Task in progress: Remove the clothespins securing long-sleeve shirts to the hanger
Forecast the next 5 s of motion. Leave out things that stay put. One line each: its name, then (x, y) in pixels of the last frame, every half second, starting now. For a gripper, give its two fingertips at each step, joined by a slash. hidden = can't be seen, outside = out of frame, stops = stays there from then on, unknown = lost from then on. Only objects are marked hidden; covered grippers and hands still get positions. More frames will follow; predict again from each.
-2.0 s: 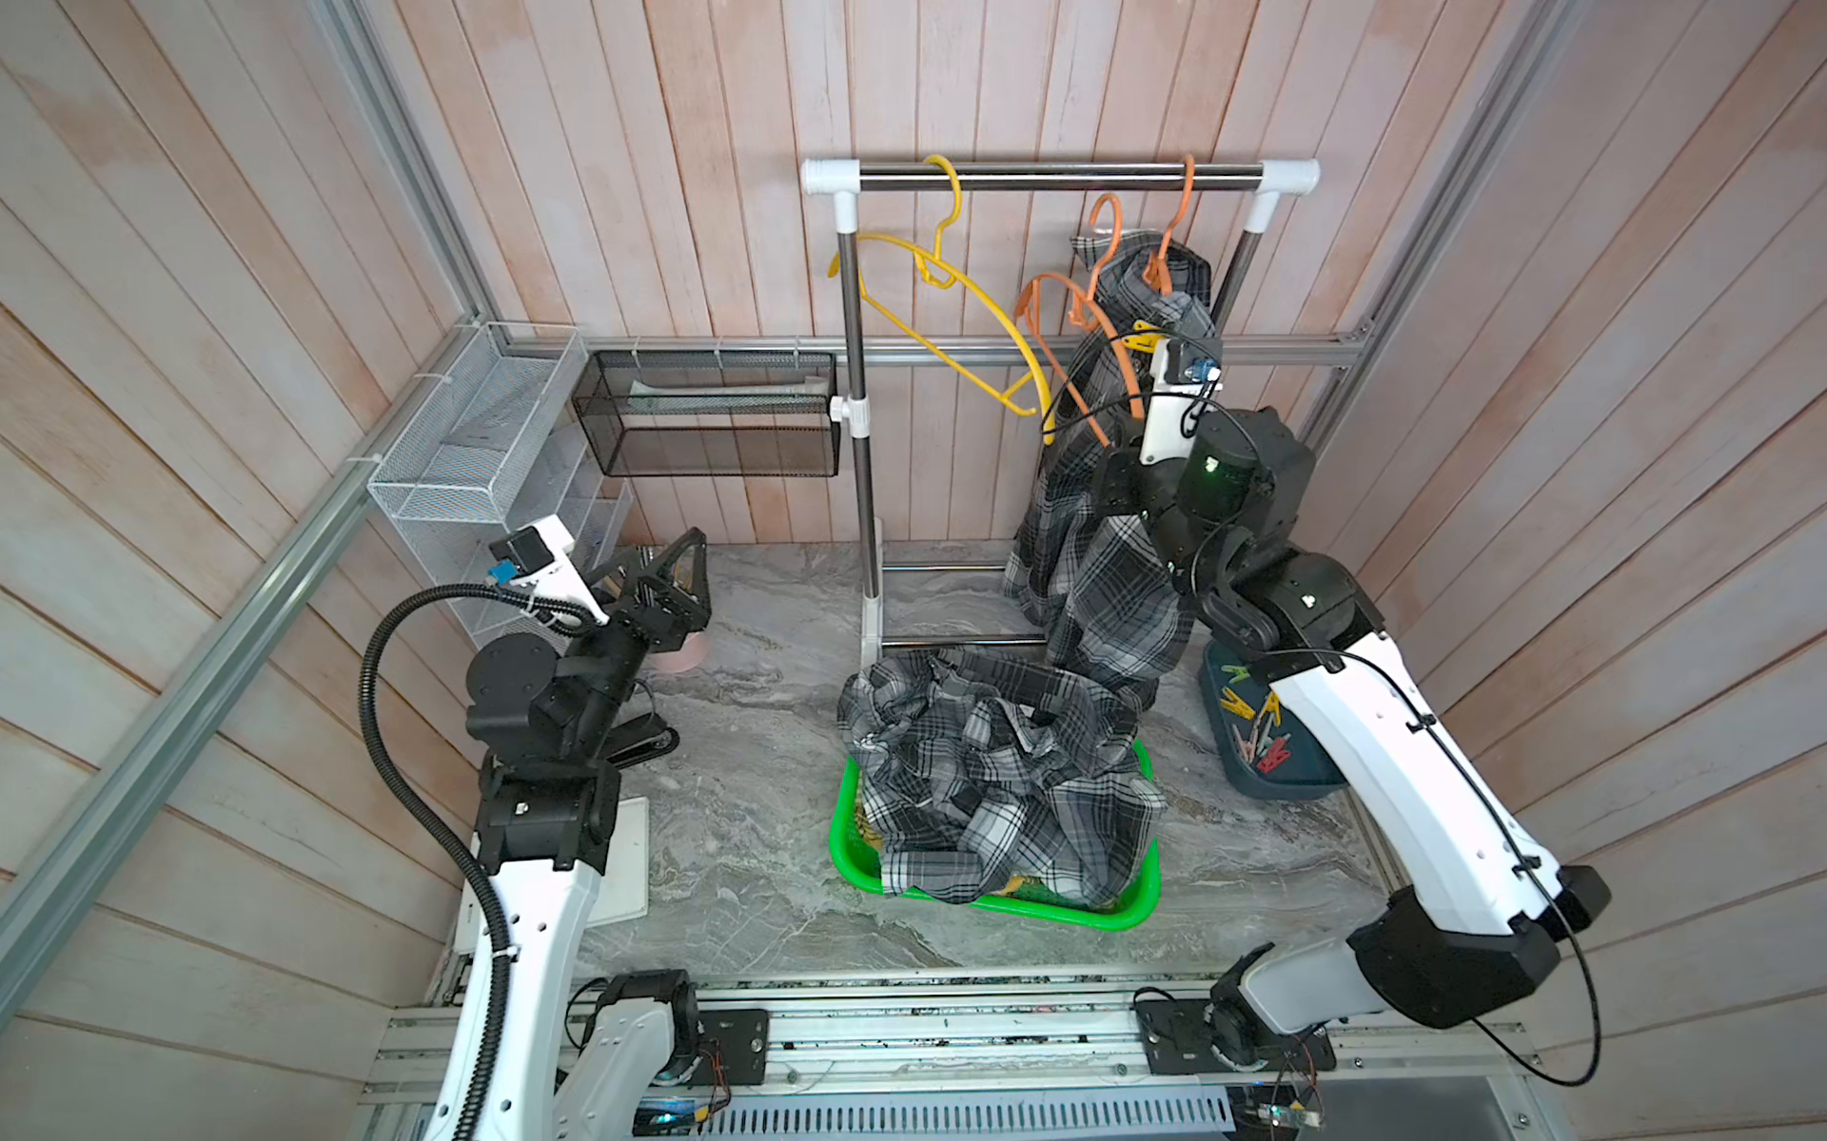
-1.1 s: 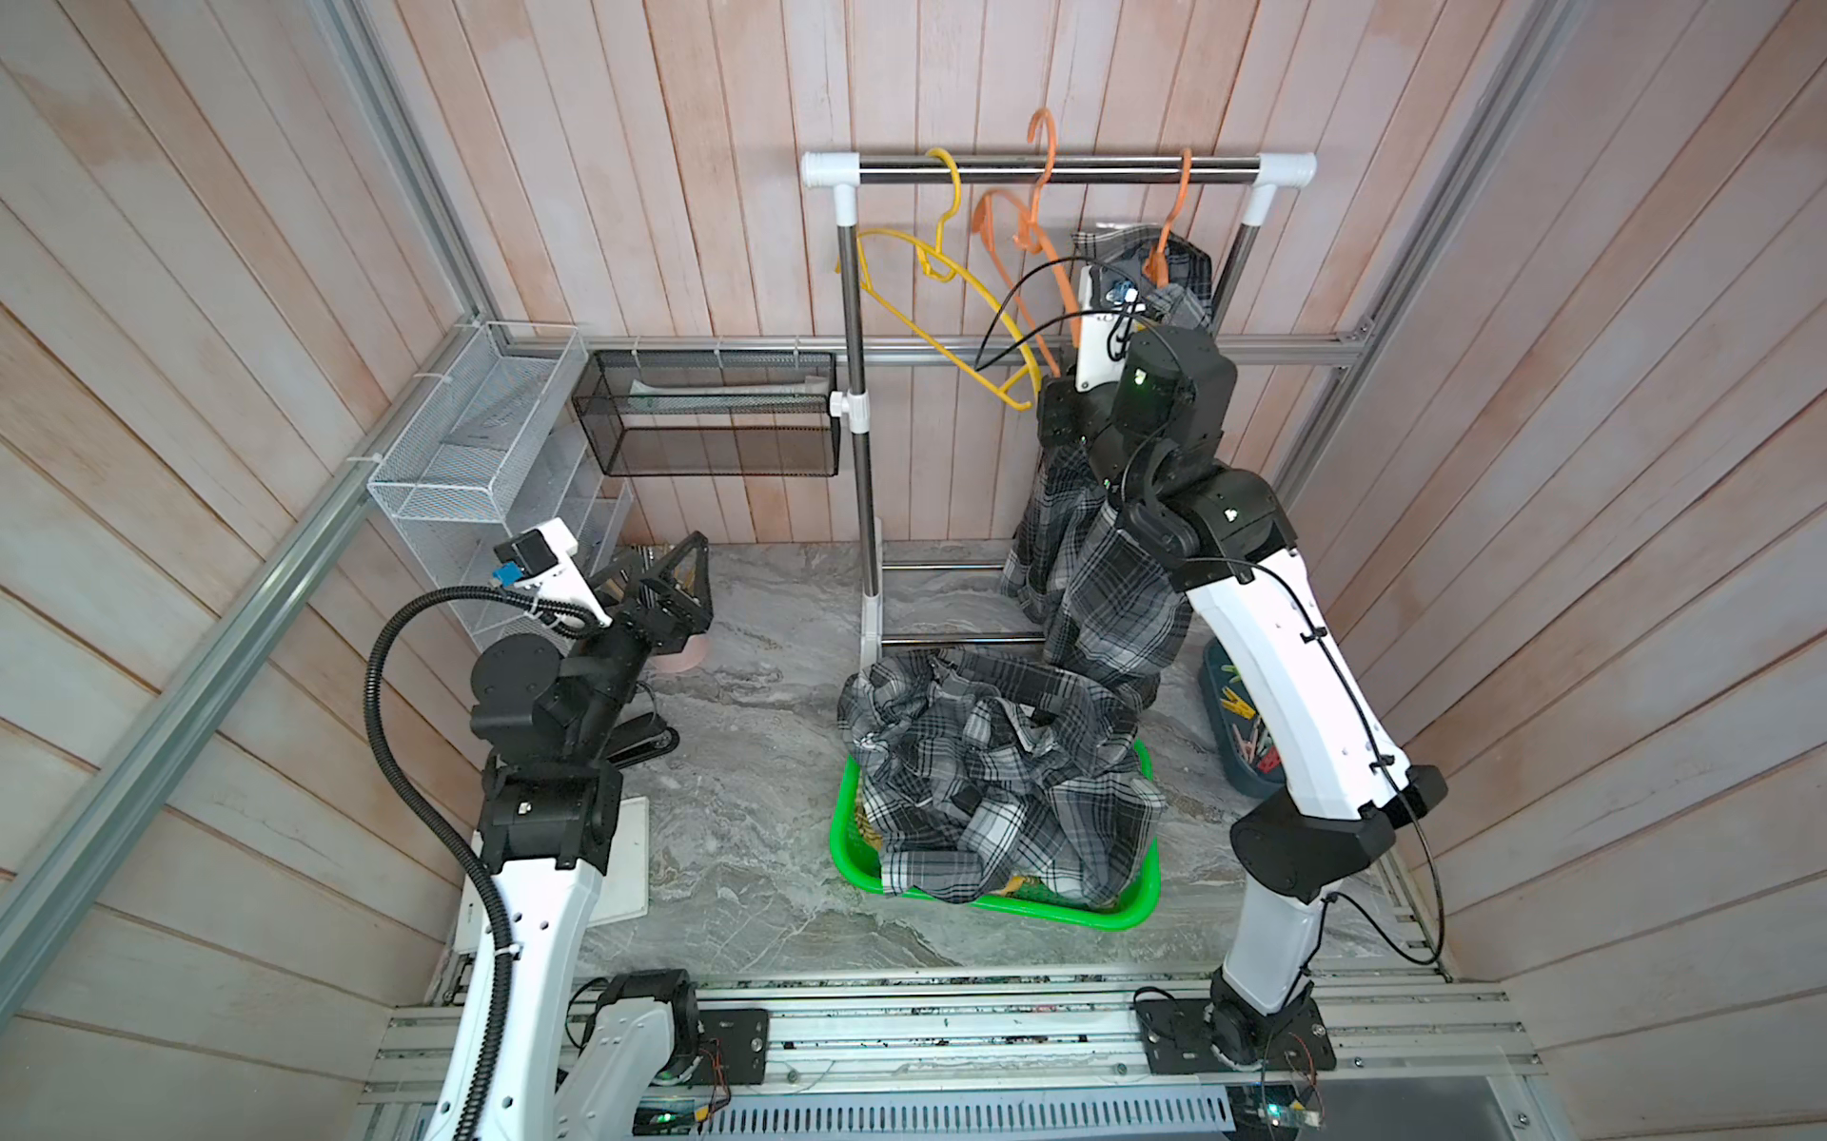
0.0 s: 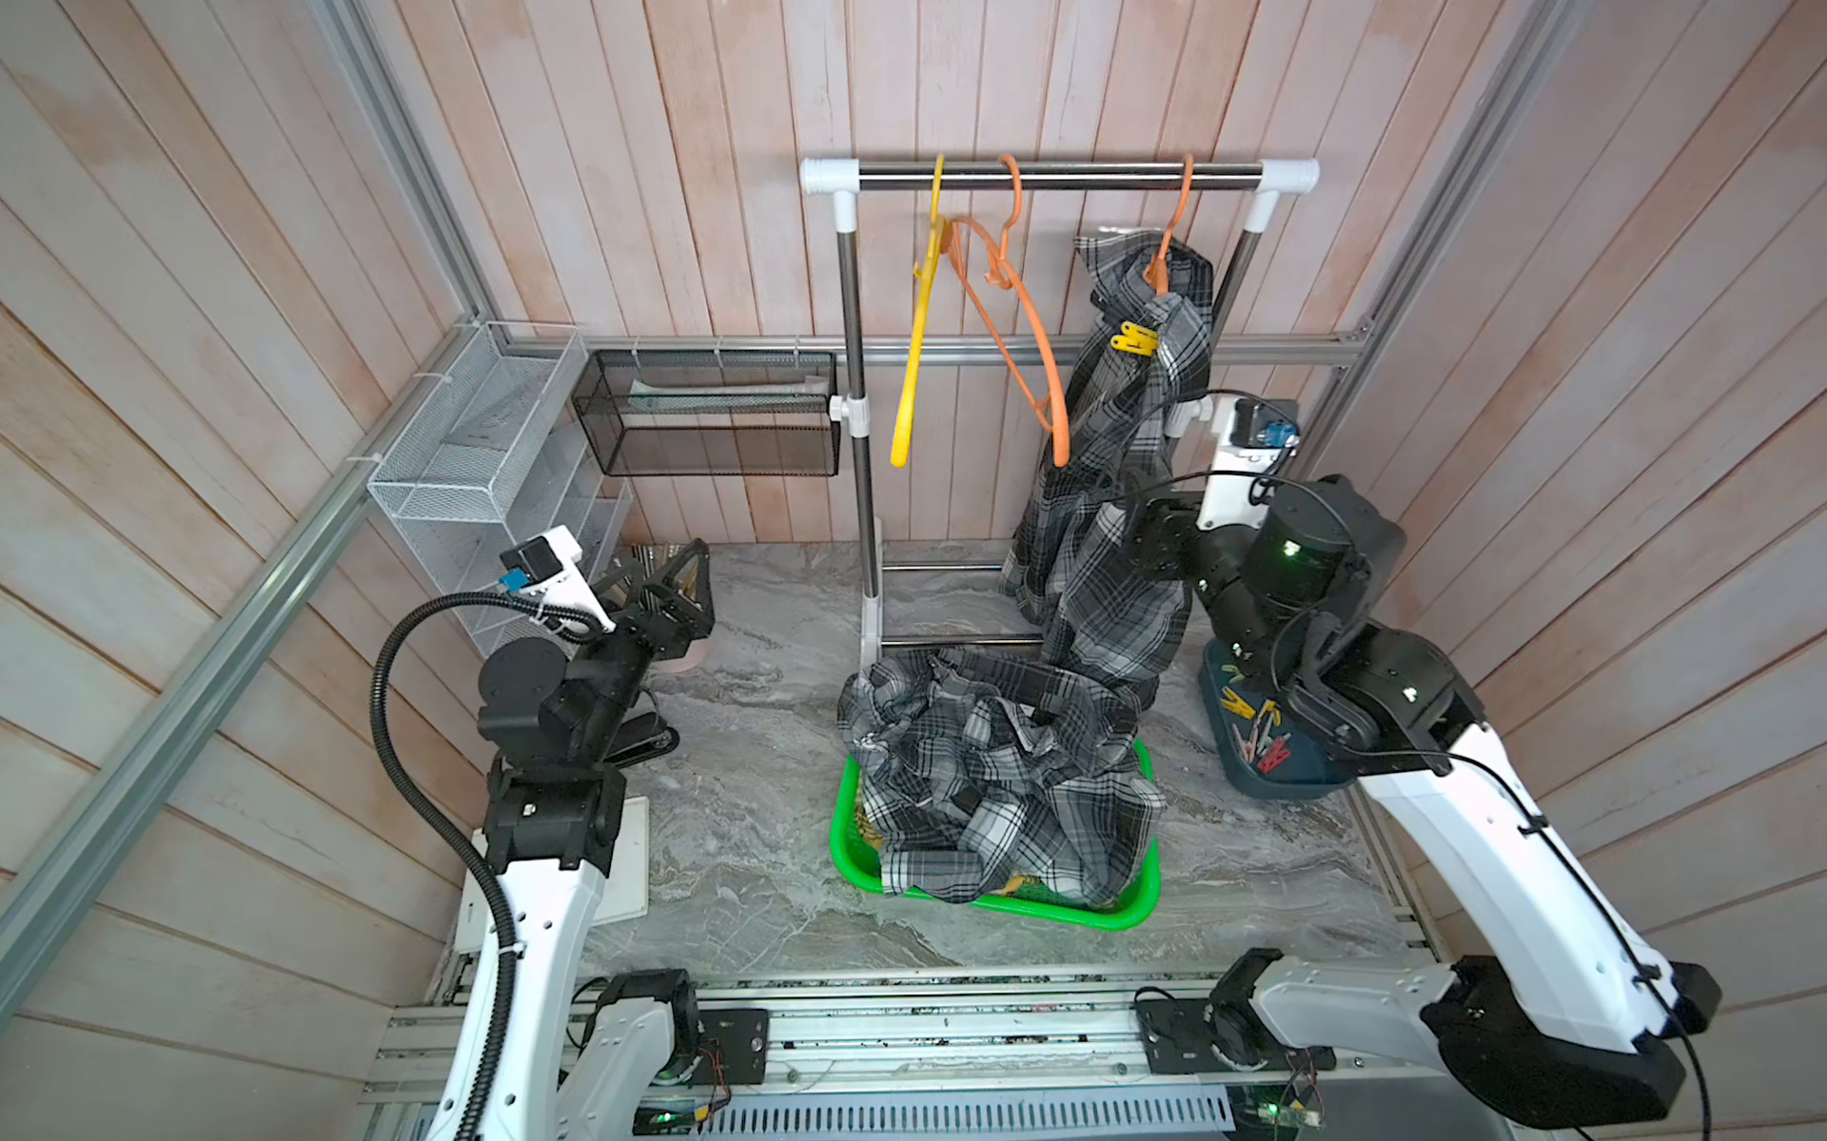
orange plastic hanger: (1153, 325) (1153, 325) (1163, 324) (1176, 312) (1176, 293) (1179, 289) (1157, 350) (1098, 437) (992, 537) (883, 506) (831, 402)
gray plaid shirt: (1110, 499) (1110, 499) (1119, 493) (1123, 485) (1131, 479) (1133, 479) (1114, 516) (1082, 570) (1031, 634) (978, 616) (921, 538)
yellow clothespin: (1133, 339) (1133, 339) (1158, 344) (1188, 323) (1200, 297) (1212, 299) (1194, 376) (1132, 464) (1019, 552) (944, 520) (951, 421)
white clothespin: (1096, 237) (1096, 237) (1103, 236) (1118, 225) (1107, 213) (1105, 206) (1085, 272) (1030, 375) (923, 507) (795, 486) (720, 355)
robot's left gripper: (639, 562)/(702, 545) (647, 571)/(706, 553) (647, 571)/(706, 553) (651, 573)/(709, 554) (662, 572)/(717, 554) (670, 572)/(723, 553) (680, 573)/(729, 555) (685, 579)/(734, 561) (676, 607)/(723, 582) (698, 635)/(737, 608) (720, 607)/(759, 594)
robot's right gripper: (1129, 474)/(1202, 472) (1135, 464)/(1218, 468) (1160, 412)/(1215, 421) (1175, 390)/(1186, 391) (1187, 367)/(1199, 367) (1199, 369)/(1212, 368) (1179, 428)/(1192, 427) (1144, 534)/(1154, 532) (1032, 616)/(1041, 612) (951, 568)/(959, 561) (958, 464)/(965, 455)

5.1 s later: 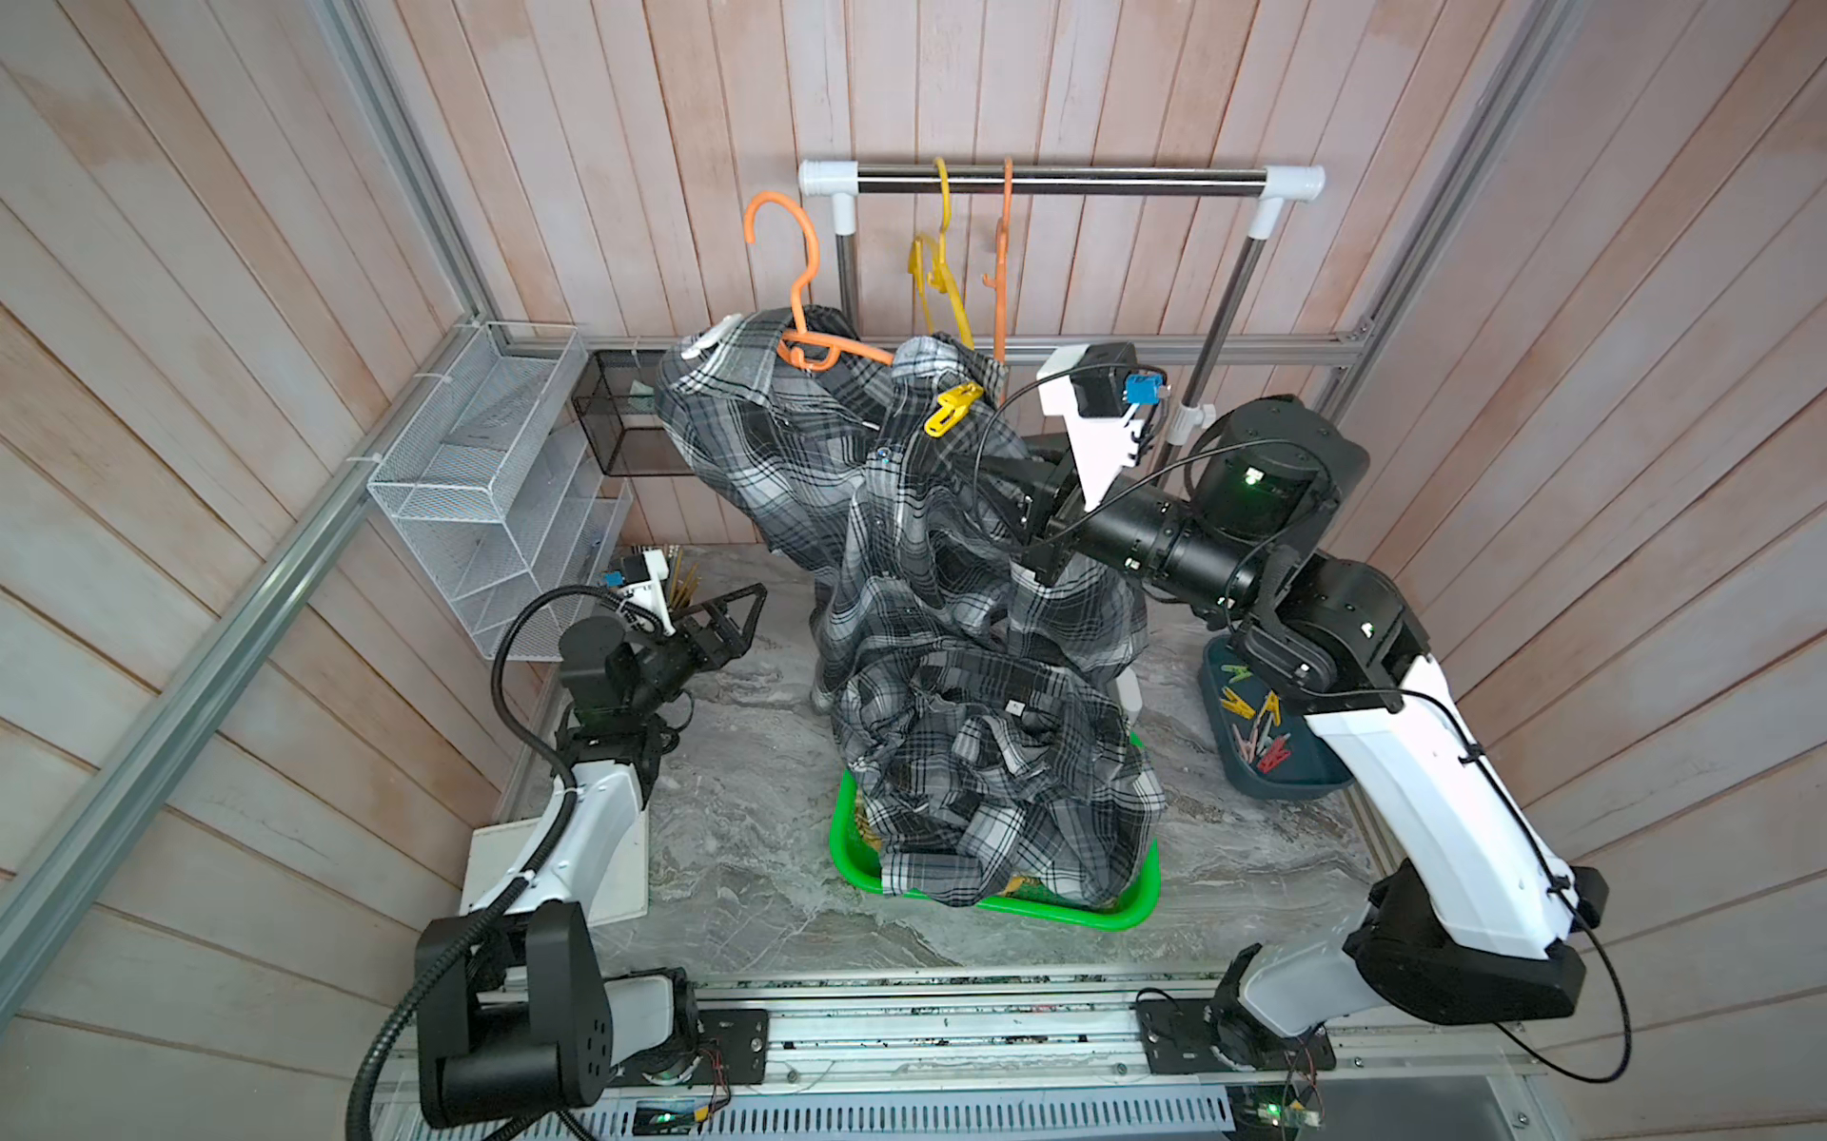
orange plastic hanger: (825, 388) (791, 388) (841, 354) (894, 412) (925, 559) (937, 605) (935, 611) (906, 635) (894, 650) stops
gray plaid shirt: (913, 528) (891, 522) (923, 504) (959, 552) (968, 674) (962, 717) (960, 725) (952, 742) stops
yellow clothespin: (954, 408) (931, 408) (979, 354) (1013, 401) (1024, 568) (1035, 630) (1033, 637) (994, 653) (977, 658) (985, 640) (993, 623)
white clothespin: (711, 337) (671, 342) (705, 321) (768, 392) (840, 535) (867, 571) (876, 568) hidden hidden hidden (811, 662)
robot's left gripper: (724, 600)/(762, 589) (799, 529)/(800, 529) (889, 503)/(890, 503) (994, 592)/(995, 592) (972, 731)/(973, 731) (845, 711)/(884, 710) (810, 553)/(848, 562) (878, 565)/(916, 578) (893, 567)/(898, 569) stops
robot's right gripper: (954, 461)/(962, 452) (930, 459)/(937, 448) (944, 358)/(951, 348) (1031, 424)/(1038, 415) (1020, 615)/(1025, 610) (1042, 673)/(1047, 669) (1033, 674)/(1038, 669) (993, 687)/(997, 681) (977, 690)/(982, 684) (1001, 679)/(1027, 652) (1006, 653)/(1036, 615)

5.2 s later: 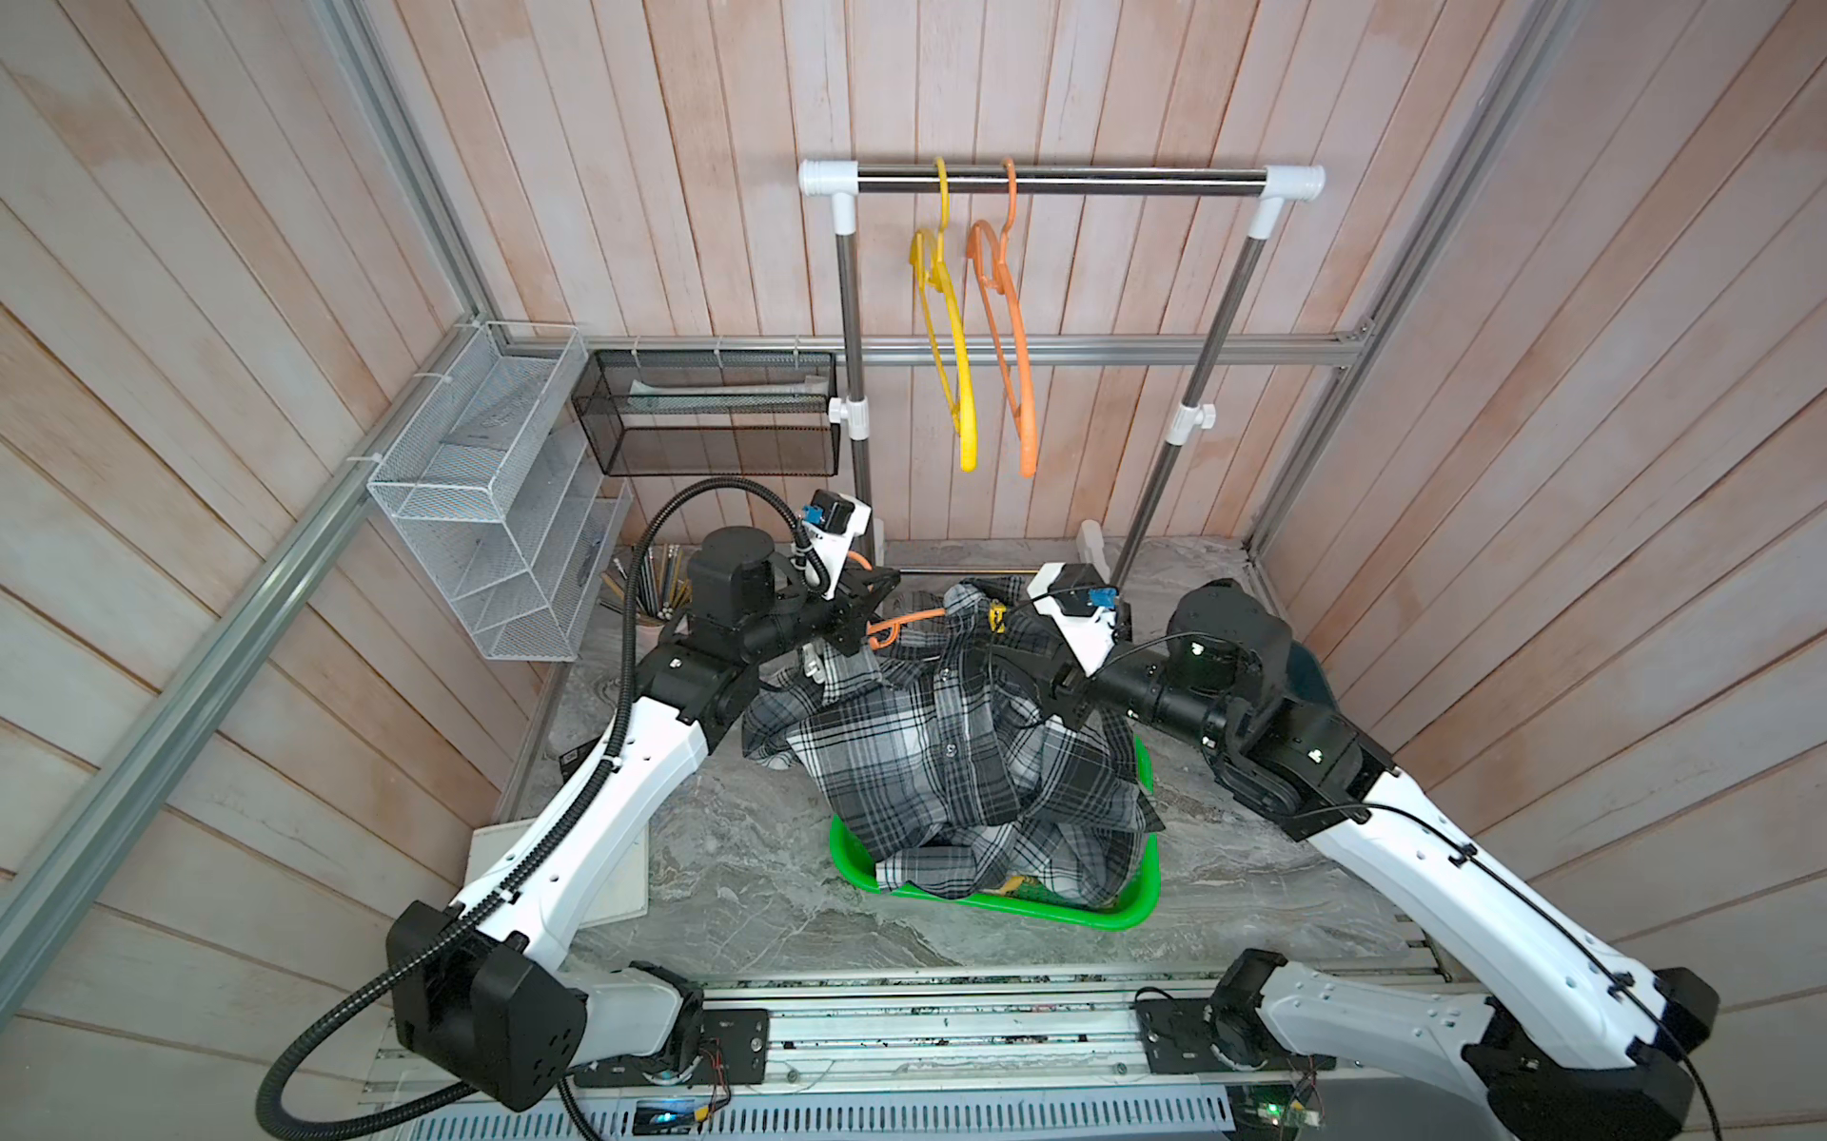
yellow clothespin: (996, 616) (985, 628) (985, 632) (985, 634) (1014, 636) (1160, 681) (1267, 717) (1266, 725) hidden hidden hidden
robot's right gripper: (988, 648)/(1016, 609) (986, 664)/(1011, 620) (980, 658)/(1001, 617) (978, 639)/(981, 633) (1010, 597)/(1012, 595) (1224, 626)/(1227, 627) (1292, 696)/(1301, 703) (1278, 596)/(1309, 612) (1043, 615)/(1068, 590) (970, 647)/(988, 617) (992, 633)/(1011, 595)

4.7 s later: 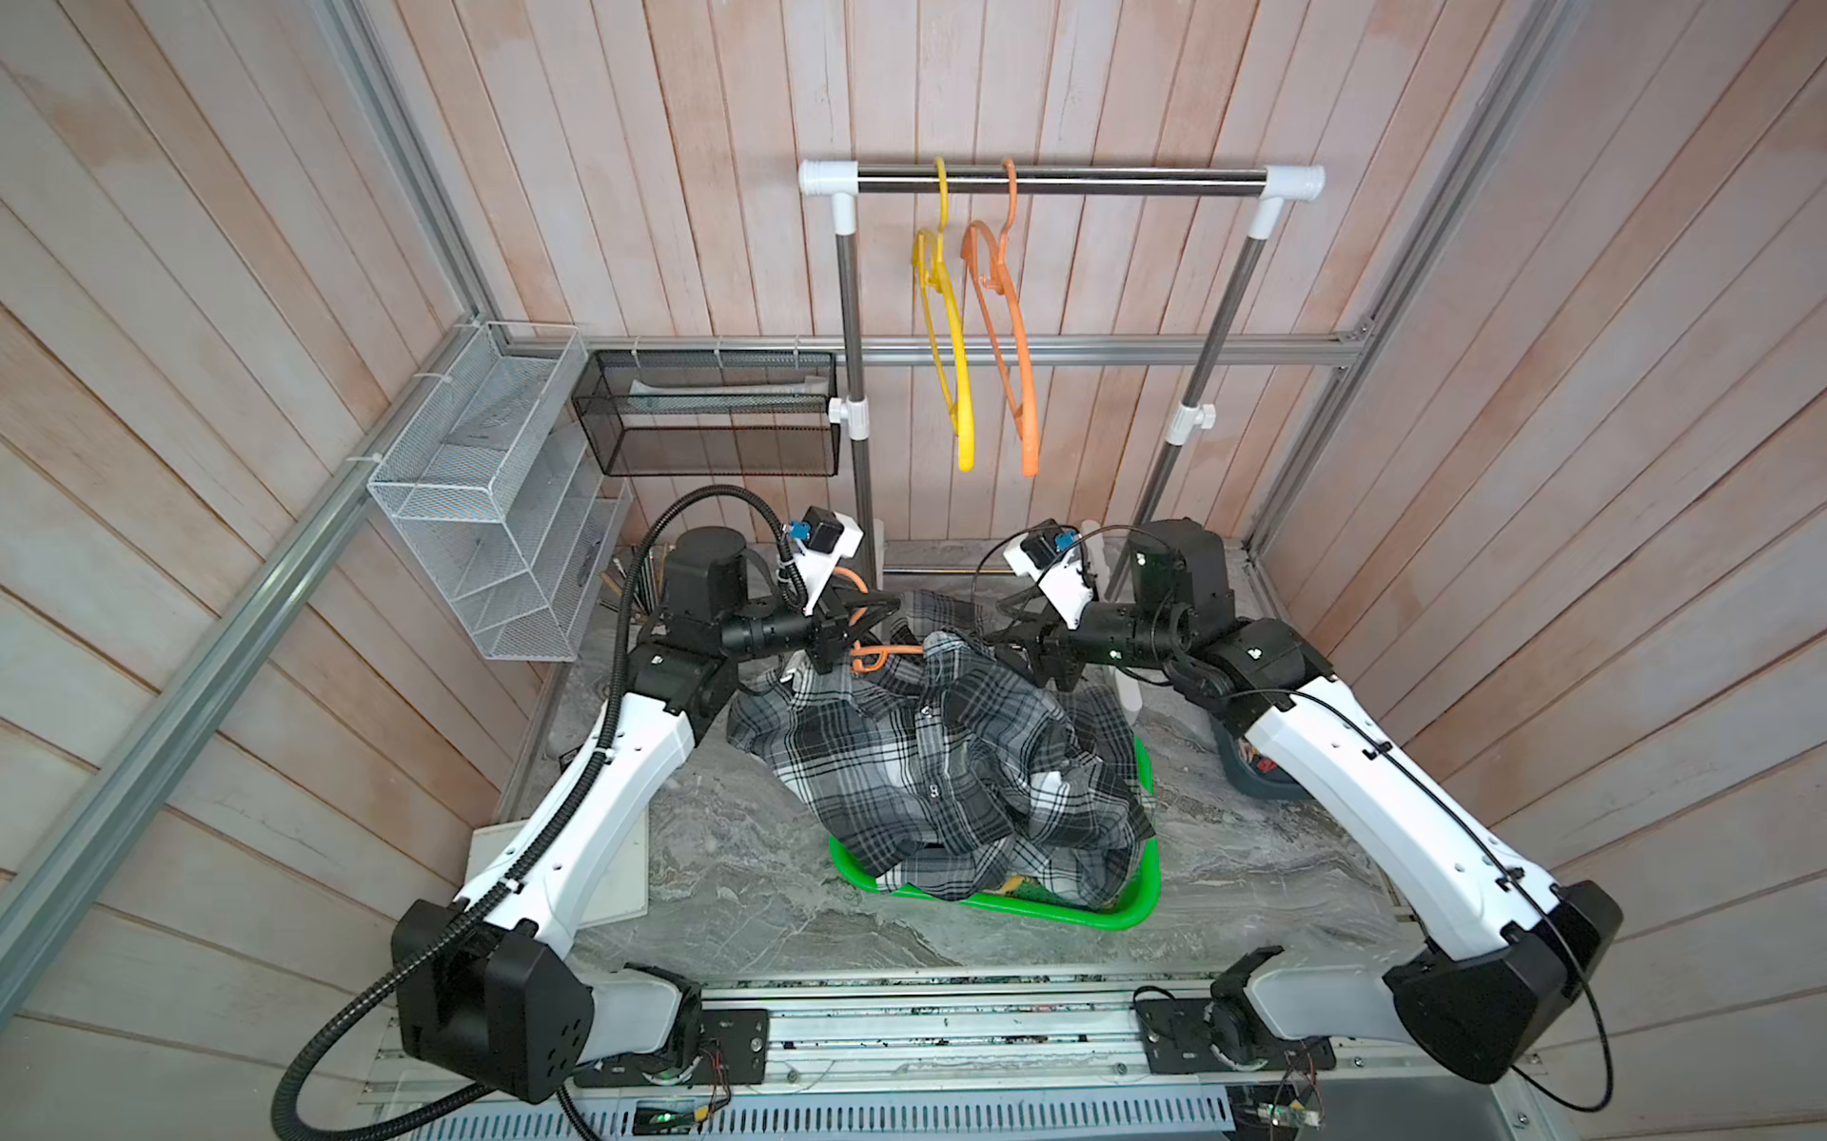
orange plastic hanger: (873, 673) (873, 671) (869, 668) (905, 660) (916, 656) (912, 657) (909, 661) (915, 678) (924, 699) (933, 715) (942, 710)
white clothespin: (788, 673) (788, 673) (783, 671) (832, 651) (847, 645) (840, 649) (835, 652) (826, 637) (816, 616) (823, 601) (887, 605)
robot's left gripper: (895, 600)/(898, 604) (894, 599)/(897, 603) (892, 594)/(895, 598) (800, 554)/(831, 601) (798, 605)/(813, 655) (815, 616)/(829, 675) (830, 629)/(844, 680) (842, 641)/(845, 654) (832, 629)/(837, 641) (831, 578)/(840, 589) (901, 603)/(911, 611)
robot's right gripper: (976, 643)/(996, 611) (977, 650)/(993, 612) (950, 657)/(952, 652) (985, 667)/(988, 662) (1002, 660)/(1005, 655) (994, 660)/(996, 655) (990, 662)/(993, 657) (990, 666)/(993, 661) (995, 677)/(997, 672) (1019, 749)/(1032, 741) (1059, 670)/(1097, 654)

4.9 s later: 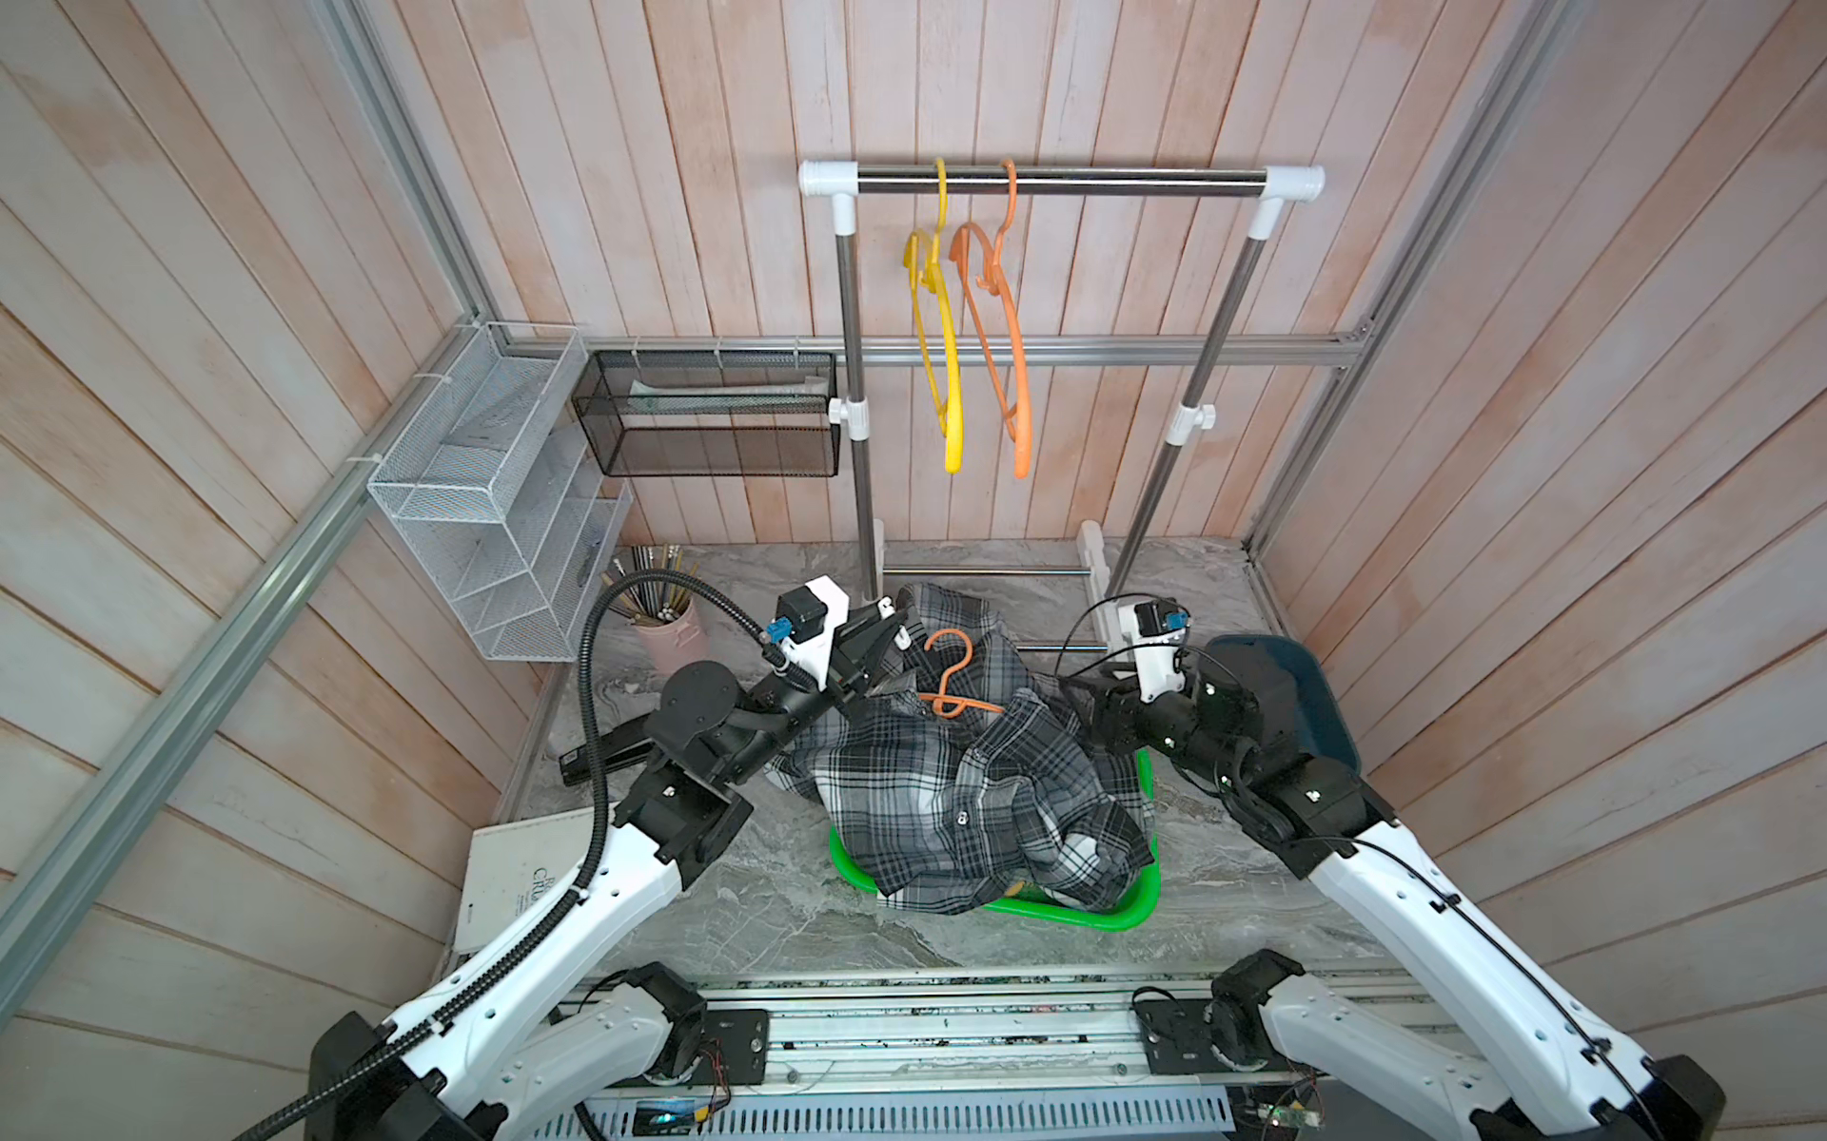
white clothespin: (885, 608) (894, 593) (896, 593) (890, 588) (929, 594) (1188, 683) (1245, 716) hidden hidden hidden hidden
robot's left gripper: (893, 603)/(903, 611) (898, 590)/(908, 596) (901, 592)/(912, 598) (897, 589)/(907, 594) (811, 553)/(881, 576) (730, 557)/(804, 567) (743, 573)/(812, 584) (742, 579)/(811, 590) stops
robot's right gripper: (1062, 680)/(1099, 668) (970, 654)/(1001, 626) (901, 639)/(926, 611) (886, 620)/(892, 614) (929, 619)/(936, 614) (1238, 650)/(1246, 654) (1268, 698)/(1290, 721) (1105, 627)/(1118, 630) (983, 630)/(994, 632) (938, 650)/(942, 650) (949, 620)/(950, 619)

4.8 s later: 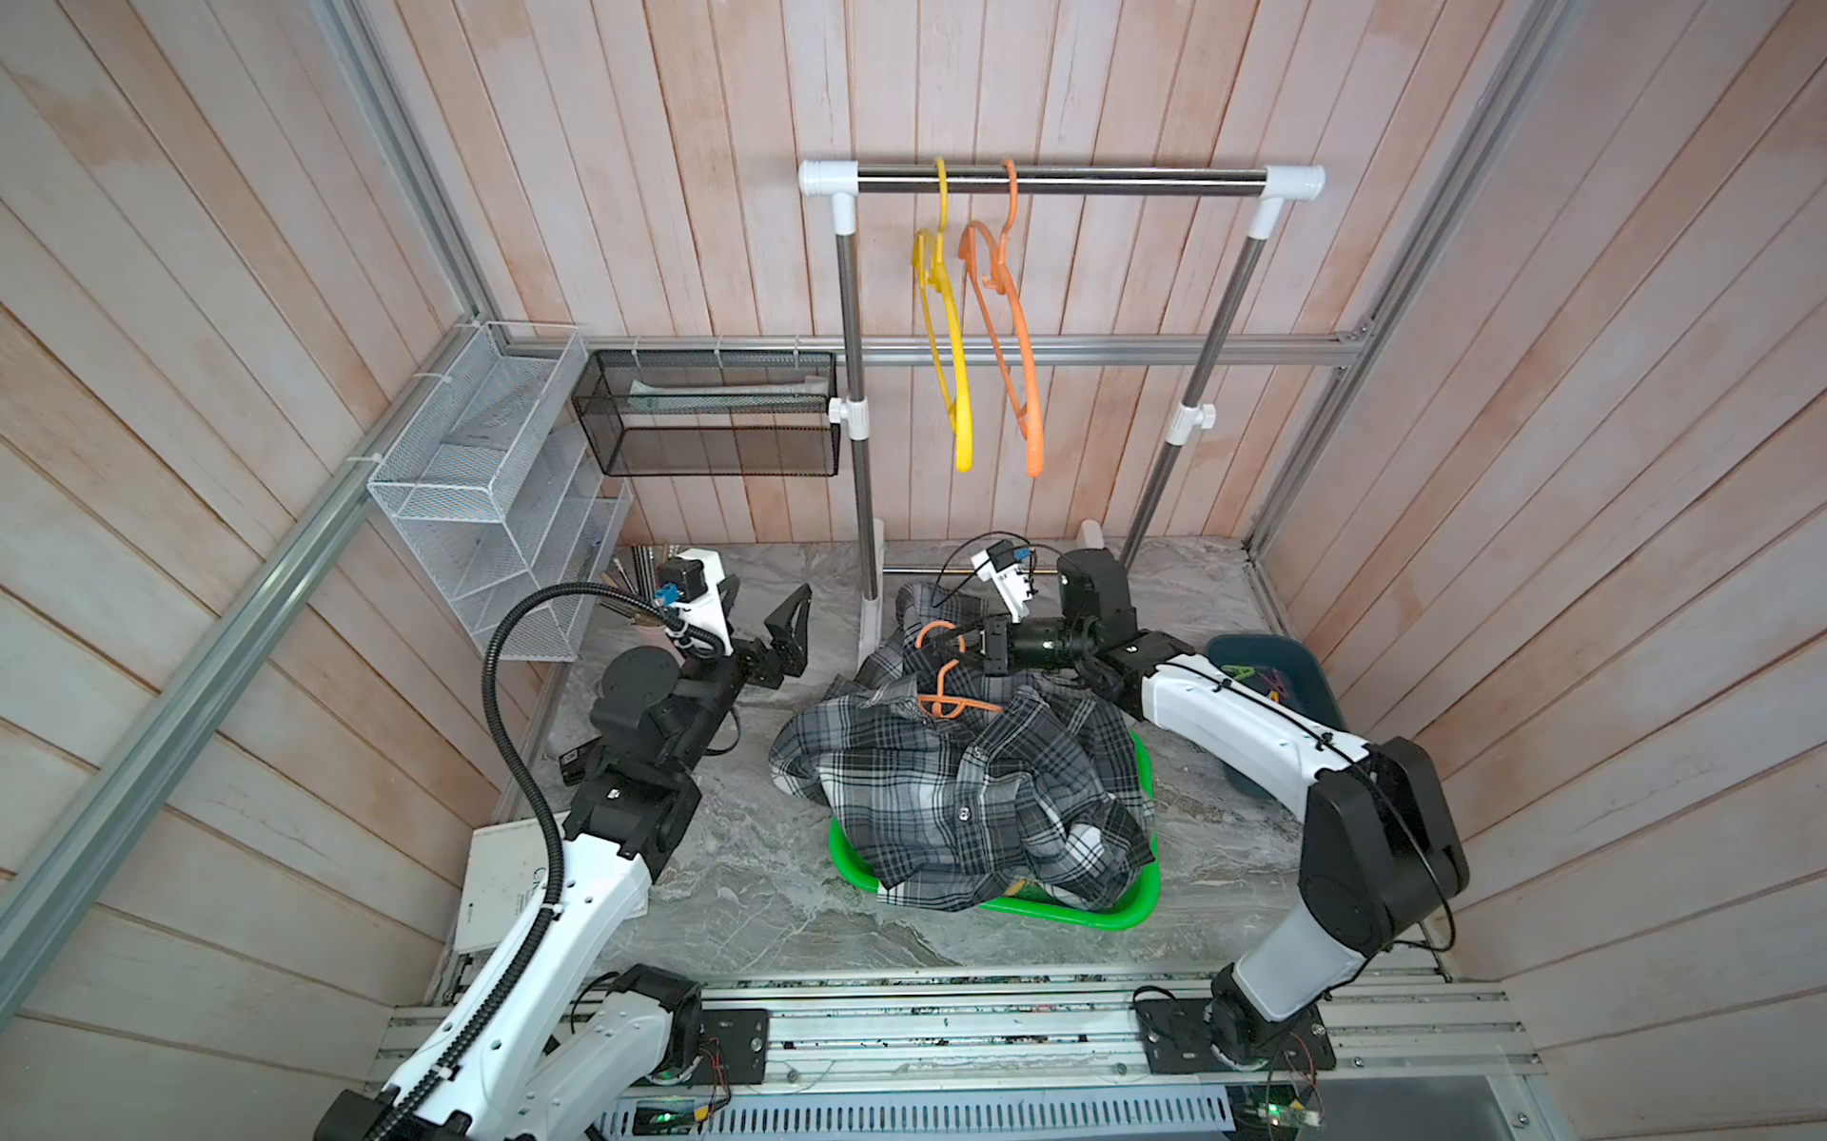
orange plastic hanger: (942, 710) (967, 681) (993, 651) (1008, 633) (1010, 631) (1033, 627) (1062, 623) (1071, 618) (1056, 615) (999, 623) (942, 630)
gray plaid shirt: (965, 770) (975, 759) (985, 748) (987, 740) (978, 734) (978, 733) (981, 733) (995, 744) (1013, 760) (1010, 768) (1008, 776)
robot's left gripper: (739, 579)/(807, 589) (735, 596)/(785, 600) (793, 634)/(824, 642) (841, 663)/(842, 664) (765, 619)/(765, 619) (741, 650)/(742, 649) (742, 661)/(743, 661) (746, 672)/(747, 671) (910, 717)/(910, 717) (884, 621)/(920, 632) (907, 617)/(931, 603)
robot's right gripper: (936, 643)/(937, 642) (983, 590)/(984, 588) (1024, 567)/(1026, 565) (1027, 557)/(1029, 555) (1046, 563)/(1048, 561) (1113, 576)/(1115, 574) (1153, 580)/(1155, 578) (1180, 587)/(1181, 585) (1121, 568)/(1123, 566) (1020, 586)/(1022, 584) (982, 582)/(984, 580)

